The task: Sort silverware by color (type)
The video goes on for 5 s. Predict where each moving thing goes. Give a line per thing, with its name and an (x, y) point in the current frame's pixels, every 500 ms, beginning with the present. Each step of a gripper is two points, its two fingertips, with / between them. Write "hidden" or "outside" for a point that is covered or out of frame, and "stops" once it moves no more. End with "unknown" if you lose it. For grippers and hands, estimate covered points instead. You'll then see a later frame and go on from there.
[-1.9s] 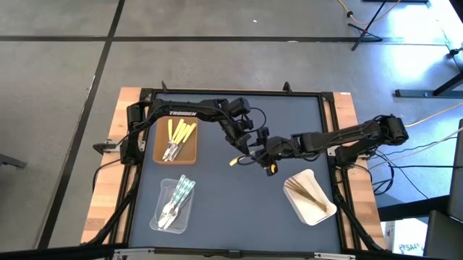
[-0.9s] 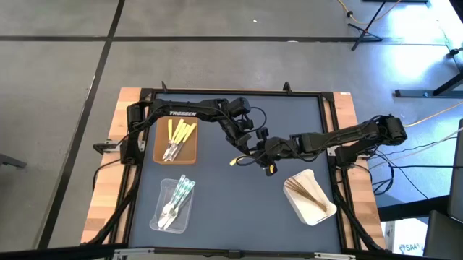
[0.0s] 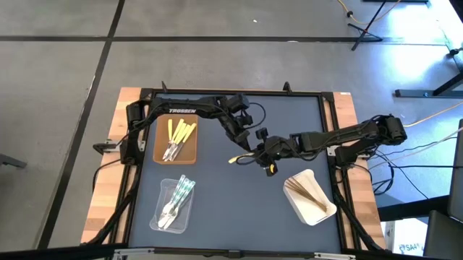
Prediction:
yellow-handled knife: (247, 155) (242, 154) (238, 149) (237, 138) (237, 138) (237, 138) (237, 139) (237, 140) (236, 140) (232, 139) (211, 133)
robot's left gripper: (247, 150)/(249, 151) (240, 129)/(241, 130) (214, 109)/(216, 113) (211, 119)/(212, 125) (231, 132)/(231, 138) (235, 135)/(235, 142) (236, 134)/(236, 141) (236, 136)/(236, 142) (236, 137)/(236, 138) (235, 135)/(236, 137) (220, 130)/(221, 132)
robot's right gripper: (250, 154)/(250, 154) (250, 155)/(250, 155) (238, 150)/(238, 150) (234, 138)/(234, 138) (234, 137)/(234, 137) (233, 138)/(233, 138) (233, 139)/(233, 138) (233, 139)/(233, 139) (233, 139)/(233, 139) (233, 143)/(233, 138) (235, 148)/(235, 141)

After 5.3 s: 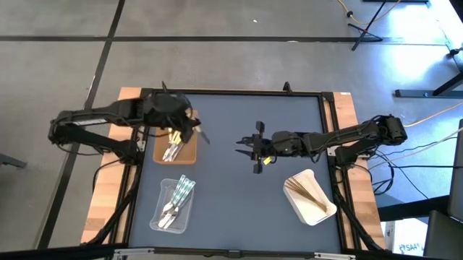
yellow-handled knife: (198, 130) (172, 132) (171, 134) (174, 135) (175, 135) stops
robot's left gripper: (200, 122)/(201, 123) (173, 123)/(174, 124) (172, 123)/(173, 123) (176, 126)/(177, 127) (180, 128)/(181, 129) (185, 123)/(186, 124) (187, 123)/(188, 124) (186, 122)/(189, 124) (185, 122)/(189, 125) (188, 121)/(191, 123) (186, 115)/(189, 117)
robot's right gripper: (236, 149)/(236, 143) (236, 149)/(236, 143) (236, 149)/(236, 143) (236, 149)/(236, 143) (236, 149)/(236, 143) (236, 149)/(236, 143) (236, 149)/(236, 143) (236, 149)/(236, 143) (236, 149)/(236, 143) (238, 147)/(238, 141) (244, 142)/(244, 136)

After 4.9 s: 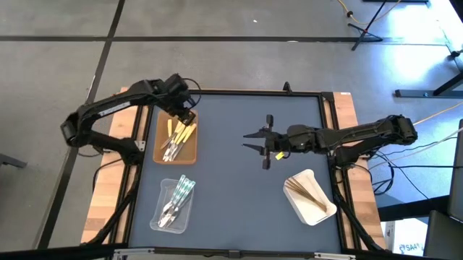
robot's left gripper: (187, 116)/(190, 118) (181, 115)/(184, 118) (173, 118)/(175, 122) (173, 121)/(173, 126) (181, 134)/(181, 139) (179, 137)/(179, 143) (182, 140)/(182, 145) (183, 143)/(183, 148) stops
robot's right gripper: (242, 143)/(243, 137) (254, 136)/(255, 130) (272, 132)/(273, 125) (292, 128)/(293, 121) (295, 136)/(295, 129) (291, 142)/(291, 135) (297, 142)/(297, 136) (301, 144)/(301, 138) (293, 148)/(293, 142) (291, 149)/(291, 144) (289, 150)/(290, 145)

